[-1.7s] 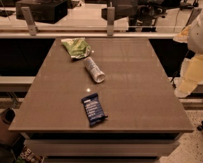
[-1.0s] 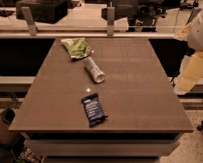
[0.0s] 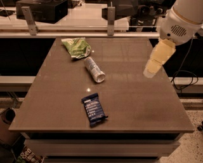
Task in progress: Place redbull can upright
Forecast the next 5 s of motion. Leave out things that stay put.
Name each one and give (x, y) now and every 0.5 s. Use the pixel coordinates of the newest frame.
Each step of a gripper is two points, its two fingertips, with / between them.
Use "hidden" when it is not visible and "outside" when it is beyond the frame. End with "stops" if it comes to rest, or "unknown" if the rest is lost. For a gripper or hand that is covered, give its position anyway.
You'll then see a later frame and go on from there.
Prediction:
robot gripper with yellow fingers: (147, 75)/(160, 39) (129, 67)/(155, 39) (119, 60)/(151, 36) (111, 58)/(145, 35) (100, 60)/(136, 39) (89, 63)/(127, 43) (82, 64)/(122, 49) (77, 65)/(116, 55) (73, 67)/(111, 59) (72, 70)/(110, 62) (73, 72)/(110, 63)

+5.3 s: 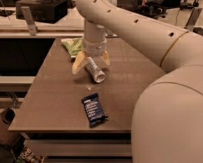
silver Red Bull can: (94, 70) (94, 70) (92, 71) (90, 71) (94, 68) (101, 63) (108, 57) (113, 50) (118, 44) (119, 37) (116, 32)
robot gripper with yellow fingers: (74, 73)/(108, 64) (82, 74)/(101, 69) (85, 74)/(98, 69) (84, 74)/(96, 69) (88, 71)/(101, 66) (95, 65)/(107, 61) (102, 58)/(115, 55) (108, 52)/(119, 48) (112, 45)/(122, 42) (113, 39)/(122, 35) (109, 34)/(119, 30)

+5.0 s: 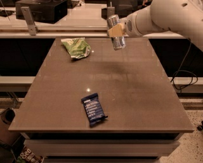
silver Red Bull can: (116, 32) (111, 33) (105, 36) (102, 39) (98, 42) (96, 45) (95, 51) (96, 52) (96, 52) (99, 52) (101, 52)
robot gripper with yellow fingers: (109, 34)/(119, 30) (104, 34)/(114, 30) (99, 37)/(108, 32) (96, 41)/(105, 35) (93, 44)/(102, 38) (91, 47)/(100, 42) (90, 53)/(100, 47) (91, 54)/(100, 48) (91, 54)/(100, 49) (93, 54)/(103, 49) (96, 53)/(106, 48)

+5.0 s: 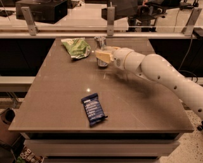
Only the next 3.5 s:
silver Red Bull can: (101, 52) (104, 51) (106, 50) (105, 52) (103, 54) (102, 54) stops
robot gripper with yellow fingers: (96, 53)/(106, 48) (99, 53)/(109, 48) (101, 53)/(111, 47) (100, 55)/(110, 49) (98, 57)/(108, 50) (97, 58)/(107, 51) stops

